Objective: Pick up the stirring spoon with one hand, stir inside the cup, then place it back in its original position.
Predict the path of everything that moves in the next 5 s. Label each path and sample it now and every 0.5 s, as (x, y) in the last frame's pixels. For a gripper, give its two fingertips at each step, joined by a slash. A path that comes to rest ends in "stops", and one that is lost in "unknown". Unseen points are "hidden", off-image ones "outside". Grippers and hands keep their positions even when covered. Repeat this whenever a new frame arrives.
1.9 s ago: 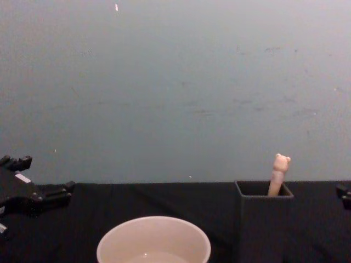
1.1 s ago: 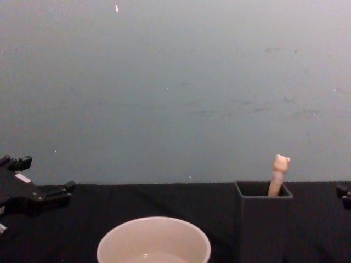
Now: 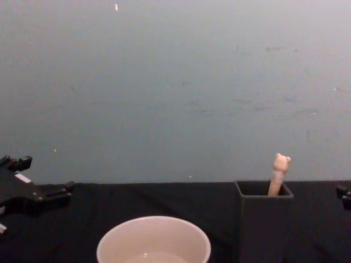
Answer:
metal spoon with bear-shaped handle: (269, 211) (269, 211) (269, 211) (269, 211) (269, 211) (269, 211) (269, 211) (270, 210) (270, 205) (269, 184) (270, 153)
robot's right gripper: (343, 191)/outside (340, 189)/outside (328, 202)/outside (304, 193)/(331, 180) (270, 176)/(298, 165) (257, 175)/(284, 165) (258, 174)/(283, 165) (265, 171)/(278, 167) (270, 170)/(276, 168) (269, 148)/(276, 146) (276, 108)/(283, 106)

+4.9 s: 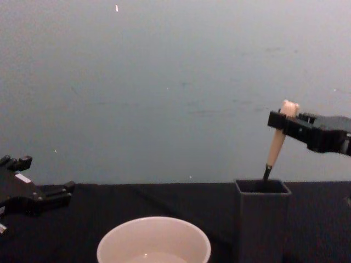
metal spoon with bear-shaped handle: (270, 162) (271, 120) (225, 130) (179, 175) (162, 204) (164, 213) (178, 216) (162, 228) (167, 224) (172, 220) (170, 222)
robot's right gripper: (275, 116)/(281, 114) (279, 73)/(285, 71) (232, 77)/(238, 75) (177, 129)/(184, 125) (154, 163)/(162, 157) (156, 172)/(163, 166) (171, 175)/(177, 168) (153, 186)/(160, 178) (136, 181)/(144, 173) (155, 175)/(163, 169) (168, 179)/(175, 172)

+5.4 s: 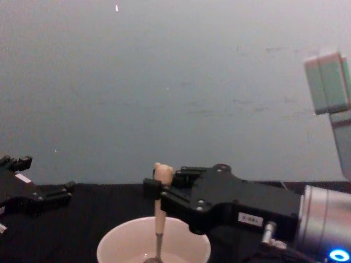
metal spoon with bear-shaped handle: (159, 230) (148, 218) (167, 212) (163, 214) (152, 219) (152, 221) (169, 219) (172, 220) (155, 223) (145, 223) (161, 216)
robot's right gripper: (150, 185)/(157, 177) (135, 175)/(143, 168) (159, 169)/(166, 163) (166, 178)/(173, 171) (141, 182)/(148, 174) (140, 172)/(148, 165) (161, 173)/(169, 167) (169, 185)/(176, 178) (143, 193)/(150, 185) (131, 178)/(139, 171) (157, 174)/(164, 168)

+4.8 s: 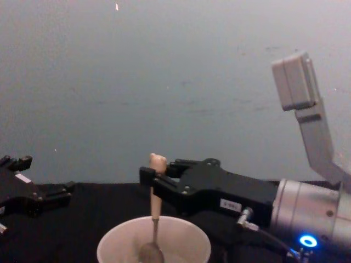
metal spoon with bear-shaped handle: (155, 216) (169, 216) (186, 178) (218, 128) (274, 106) (281, 131) (267, 167) (261, 199) (262, 206) (263, 209) (268, 209)
robot's right gripper: (146, 174)/(153, 168) (163, 175)/(171, 168) (173, 142)/(180, 136) (216, 80)/(223, 76) (275, 60)/(282, 56) (279, 87)/(285, 83) (262, 126)/(267, 122) (255, 158)/(260, 154) (255, 167)/(260, 163) (253, 167)/(261, 161) (246, 171)/(266, 157)

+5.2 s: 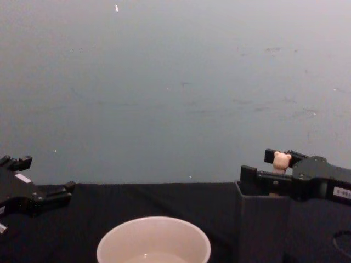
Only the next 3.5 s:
robot's right gripper: (245, 173)/(268, 156) (251, 149)/(276, 134) (303, 116)/(341, 110) (293, 168)/(331, 161) stops

